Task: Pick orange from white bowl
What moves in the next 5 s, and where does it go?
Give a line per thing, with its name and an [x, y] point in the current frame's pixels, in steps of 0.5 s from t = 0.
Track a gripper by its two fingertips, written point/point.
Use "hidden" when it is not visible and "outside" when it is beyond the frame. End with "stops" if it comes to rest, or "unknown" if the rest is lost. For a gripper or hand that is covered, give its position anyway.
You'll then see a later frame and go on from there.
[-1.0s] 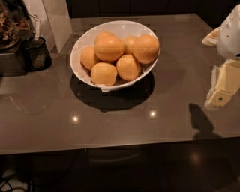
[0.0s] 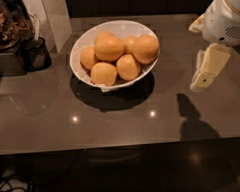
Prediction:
orange: [146, 49] [146, 49] [146, 49] [146, 49] [146, 49] [146, 49] [145, 49] [145, 49] [144, 47] [151, 40] [154, 44]
robot gripper: [195, 88]/[190, 29] [177, 69]/[173, 16] [157, 56]/[153, 11] [147, 60]/[142, 20] [143, 69]/[139, 30] [140, 64]/[137, 33] [137, 60]/[136, 37] [137, 59]/[135, 37] [135, 56]/[133, 36] [141, 51]/[138, 29] [144, 53]/[142, 32]

